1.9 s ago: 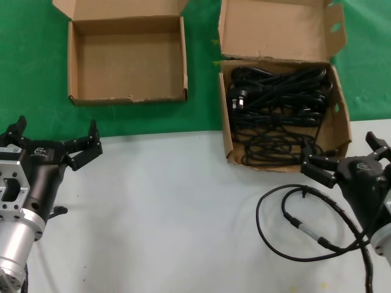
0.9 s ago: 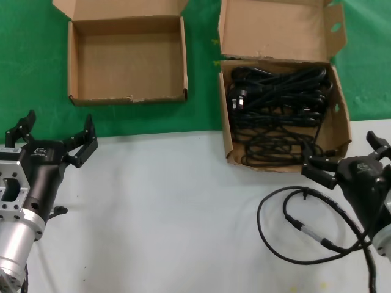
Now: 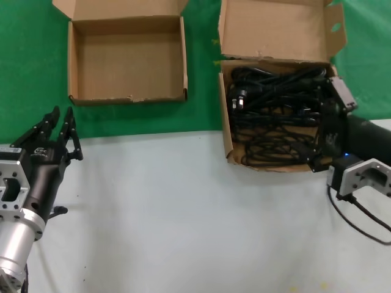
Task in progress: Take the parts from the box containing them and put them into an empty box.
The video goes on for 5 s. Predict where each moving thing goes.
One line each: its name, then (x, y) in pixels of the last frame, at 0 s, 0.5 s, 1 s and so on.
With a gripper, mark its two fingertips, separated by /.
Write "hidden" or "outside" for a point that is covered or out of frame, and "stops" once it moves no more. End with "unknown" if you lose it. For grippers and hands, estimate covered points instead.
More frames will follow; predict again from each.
bundled black power cord: (277, 90) (277, 90) (277, 90) (277, 90) (277, 88) (265, 76) (212, 30) (161, 20) (132, 57) (134, 76) (134, 76)
robot's right gripper: (295, 144)/(302, 83) (288, 125)/(275, 70) (276, 114)/(260, 66) (274, 108)/(262, 72) (271, 97)/(266, 81) (266, 86)/(264, 79) (229, 21)/(228, 13) (144, 26)/(143, 19) (126, 57)/(123, 49) (162, 23)/(161, 1) (217, 19)/outside

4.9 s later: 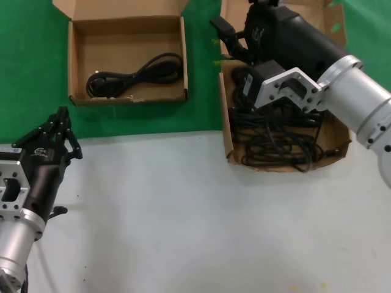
robot's left gripper: (61, 108)/(65, 108) (54, 109)/(69, 110) (43, 112)/(76, 113) (28, 117)/(85, 119) (19, 121)/(87, 123) stops
robot's right gripper: (215, 14)/outside (225, 44)/outside (237, 69)/(283, 5) (254, 89)/(312, 41) (275, 111)/(338, 79) (298, 134)/(362, 120) (303, 139)/(366, 128) stops

